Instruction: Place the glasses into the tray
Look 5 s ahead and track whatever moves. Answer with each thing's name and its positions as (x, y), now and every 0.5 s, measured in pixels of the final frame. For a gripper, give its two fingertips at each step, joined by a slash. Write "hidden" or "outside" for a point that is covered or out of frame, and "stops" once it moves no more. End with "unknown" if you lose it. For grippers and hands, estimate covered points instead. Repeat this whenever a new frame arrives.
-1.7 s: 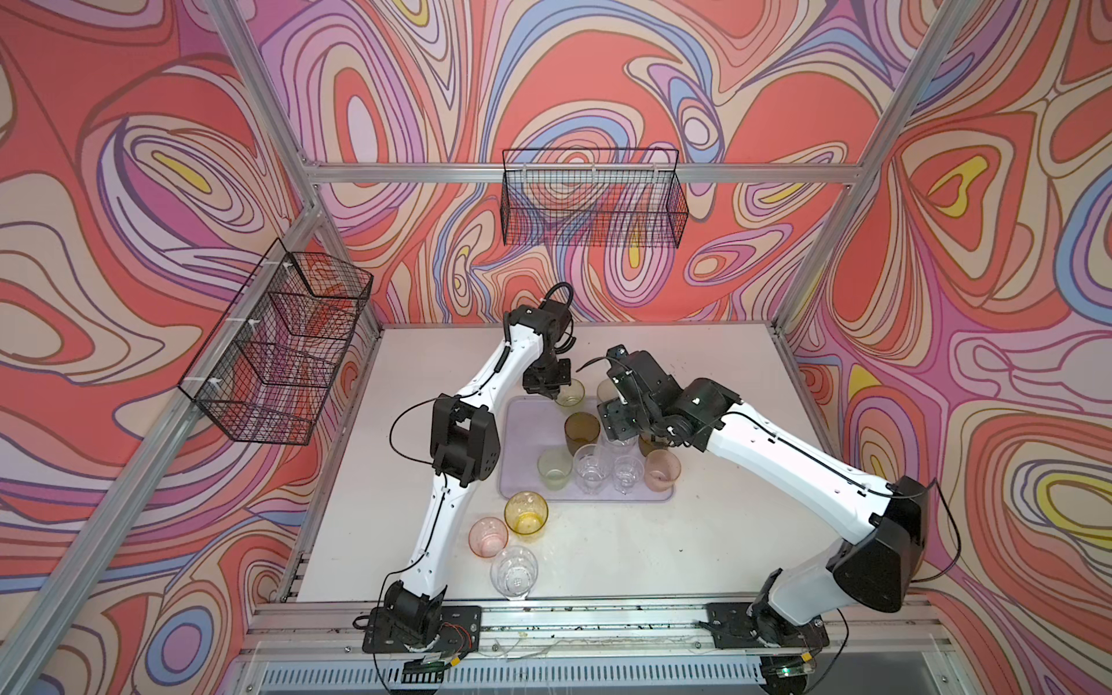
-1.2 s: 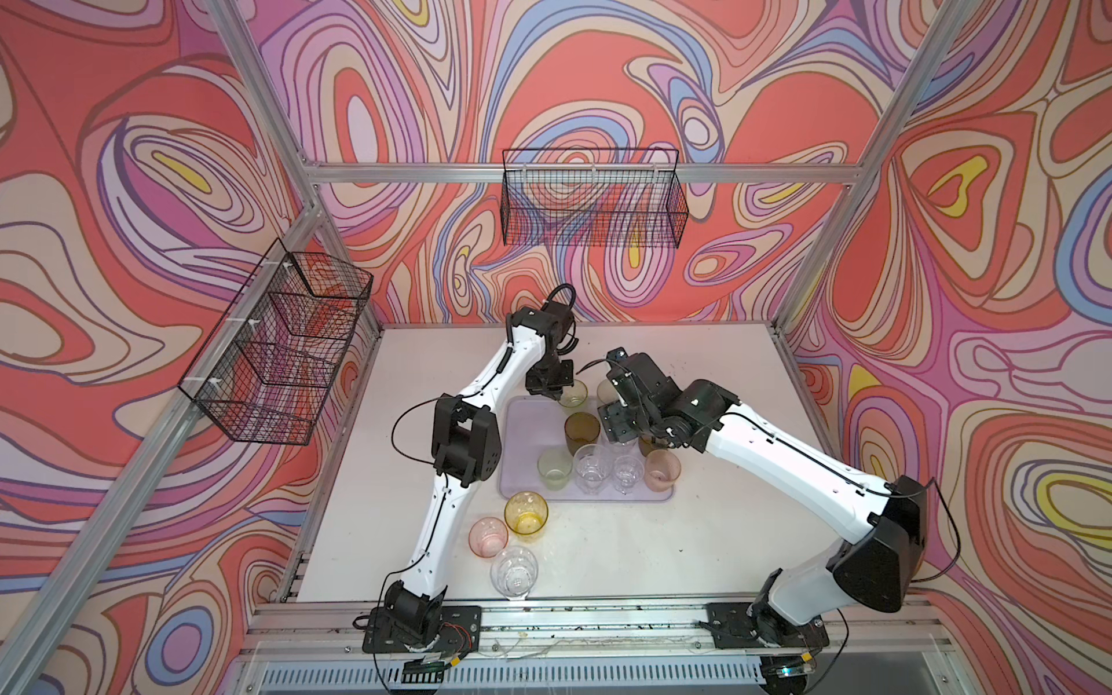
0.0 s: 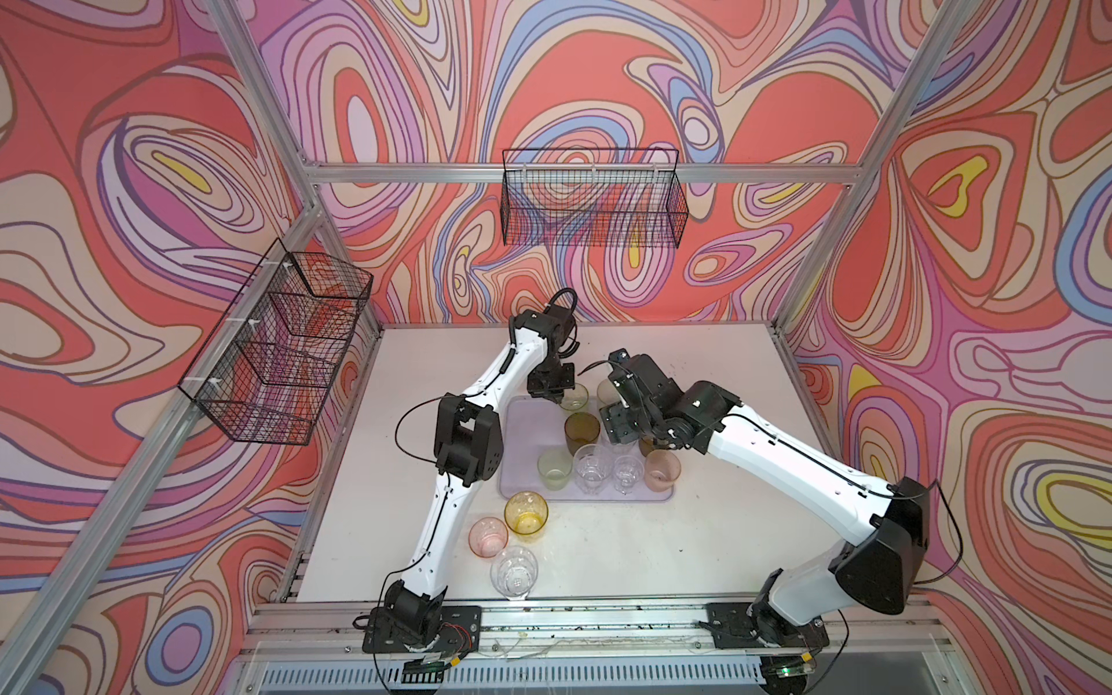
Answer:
robot's left gripper: (560, 402)/(561, 401) (560, 402)/(562, 402) (560, 402)/(563, 402) (561, 402)/(565, 402) (563, 402)/(569, 401) (560, 402)/(570, 401) (552, 390)/(564, 388) (533, 402)/(546, 401) (510, 434)/(524, 434) (492, 468)/(506, 469) (494, 487)/(509, 488)

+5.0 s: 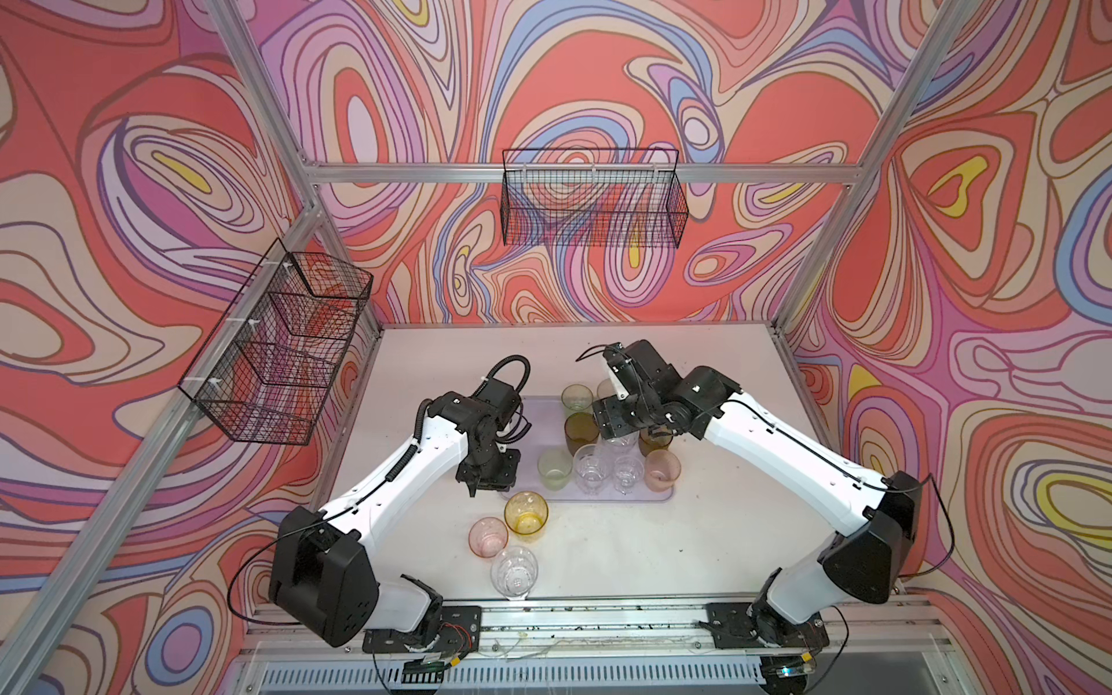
yellow glass: (526, 514) (526, 514) (526, 514) (527, 514) (528, 510) (529, 500) (528, 485) (527, 467) (527, 448) (531, 429) (536, 420)
robot's left gripper: (494, 487)/(509, 488) (501, 501)/(514, 502) (504, 502)/(515, 504) (507, 505)/(515, 506) (508, 504)/(512, 505) (509, 498)/(511, 498) (507, 480)/(509, 480) (505, 469)/(508, 469) (505, 442)/(507, 442) (509, 423)/(511, 423) (515, 413)/(517, 413)

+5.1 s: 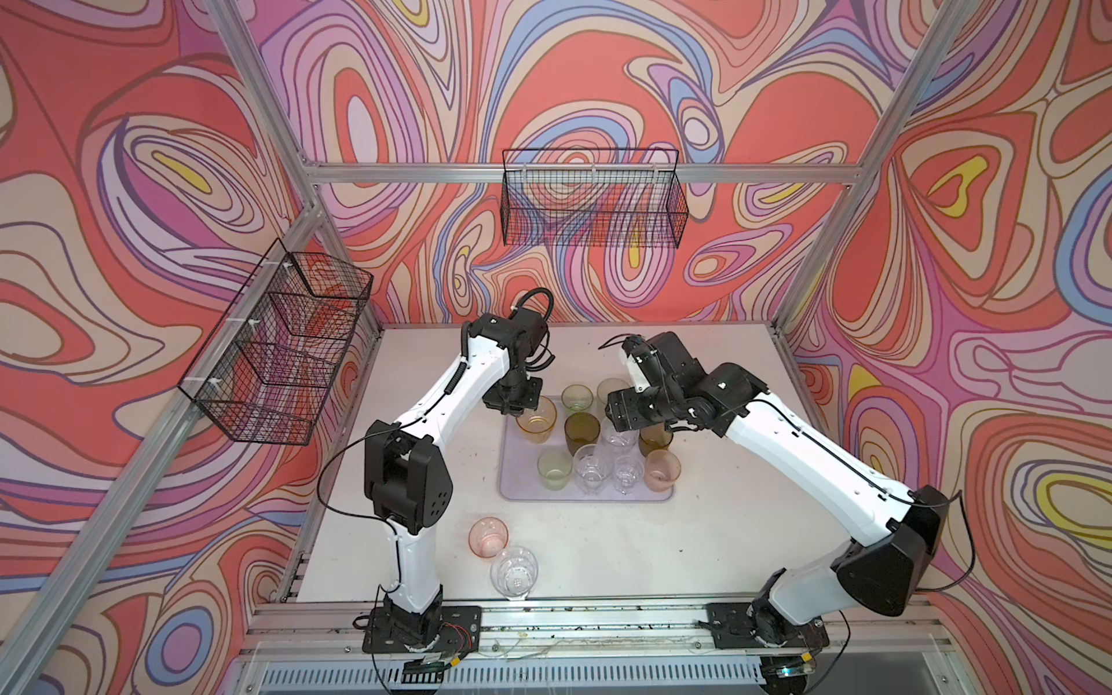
robot's left gripper: (517, 414)/(519, 414) (524, 414)/(526, 414) (526, 421)/(528, 421) (526, 425)/(528, 425) (527, 428)/(529, 428) (526, 427)/(530, 427) (522, 427)/(533, 428) (518, 420)/(531, 421) (505, 419)/(520, 420) (475, 449)/(493, 450) (455, 492)/(476, 490)

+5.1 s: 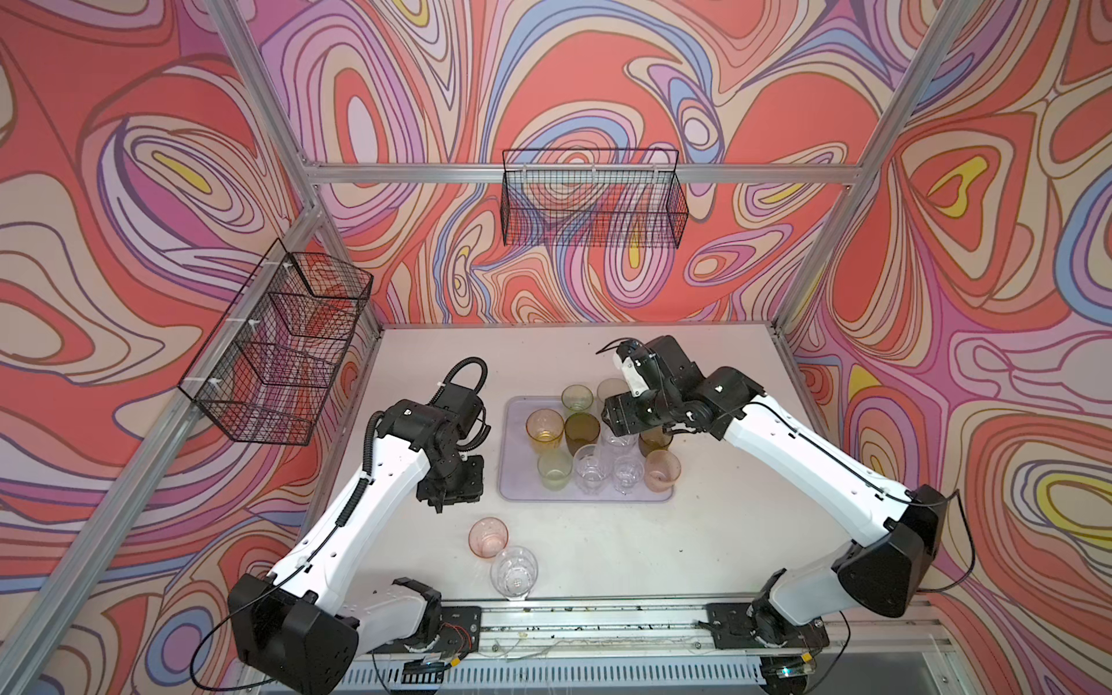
pink glass: (488, 537) (488, 537) (488, 537) (488, 537) (488, 537) (488, 521) (489, 502) (493, 466) (499, 435) (502, 410) (507, 396)
robot's left gripper: (454, 501)/(476, 499) (455, 542)/(477, 537) (464, 549)/(482, 542) (468, 548)/(480, 543) (469, 547)/(474, 546) (471, 536)/(473, 536) (468, 509)/(470, 509) (475, 468)/(477, 467) (480, 436)/(482, 436) (484, 412)/(486, 412) (491, 399)/(493, 399)

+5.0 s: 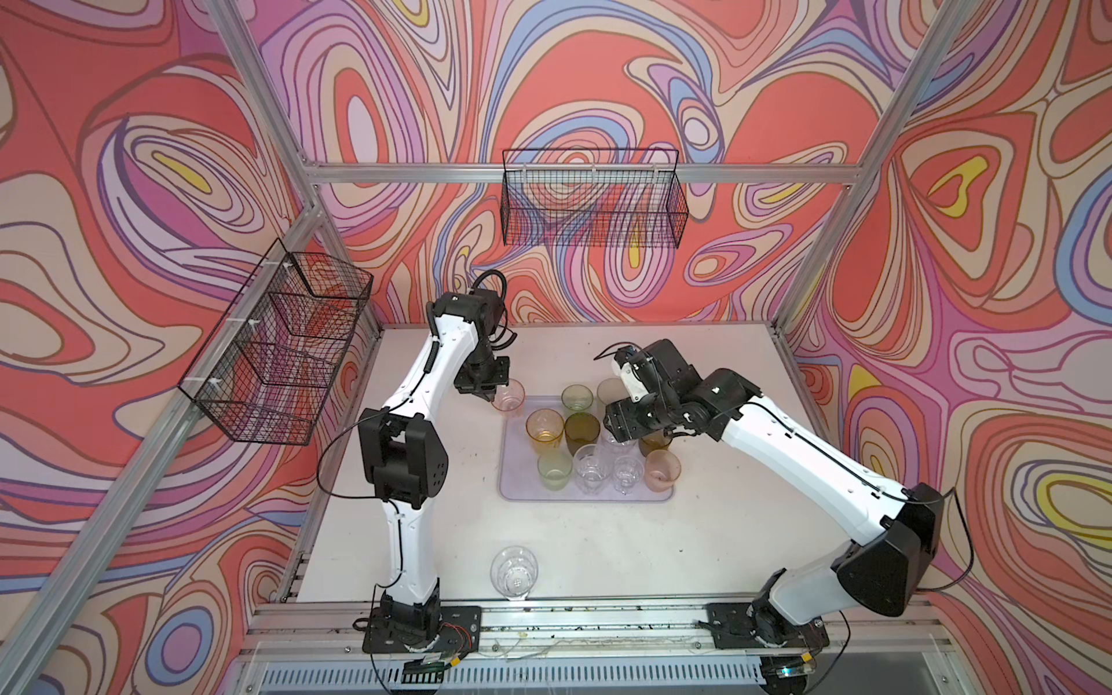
pink glass: (507, 396) (514, 387) (523, 385) (529, 386) (531, 390) stops
robot's left gripper: (491, 399)/(493, 399) (498, 392)/(500, 391) (508, 387)/(510, 387) (516, 389)/(517, 389) (519, 396)/(521, 395) (521, 399)/(522, 398) (521, 400)/(524, 400) (521, 402)/(526, 401) (522, 402)/(531, 400) (521, 398)/(535, 395) (511, 380)/(527, 377)

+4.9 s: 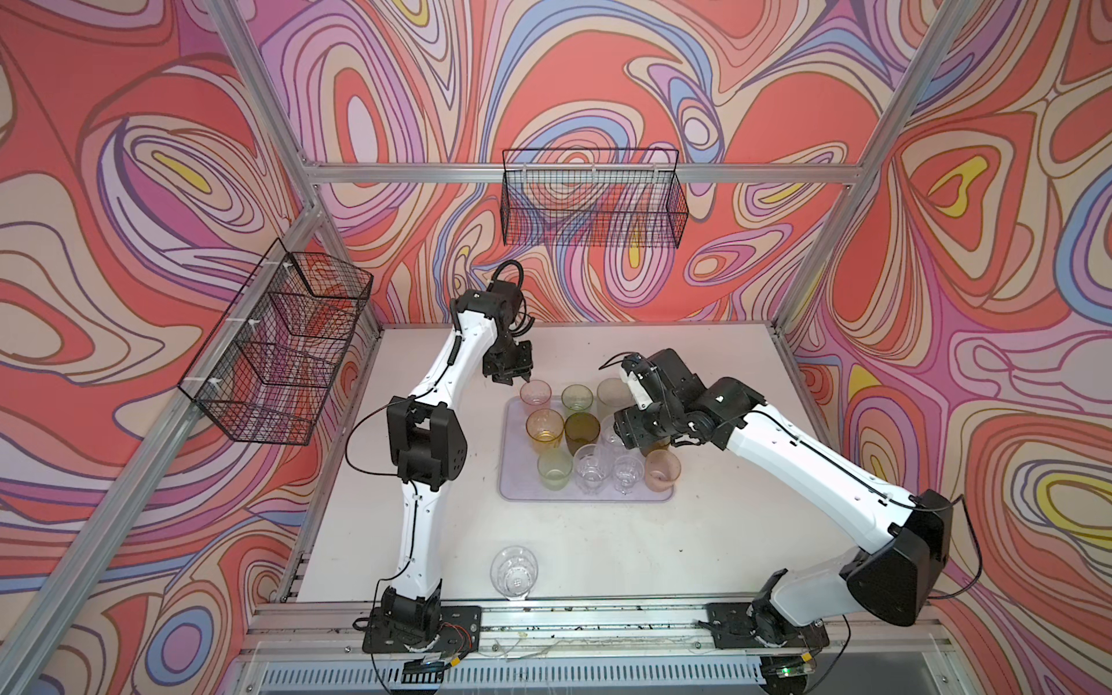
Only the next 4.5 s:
clear faceted glass: (514, 570) (514, 570) (514, 570) (514, 570) (514, 570) (514, 570) (514, 570) (516, 562) (518, 554) (515, 524)
robot's left gripper: (514, 383)/(530, 380) (491, 398)/(510, 396) (469, 438)/(490, 437) (458, 480)/(481, 478) (456, 531)/(479, 528) (467, 563)/(489, 560) (481, 571)/(499, 569) (490, 571)/(497, 570) (496, 559)/(499, 559) (491, 529)/(494, 529)

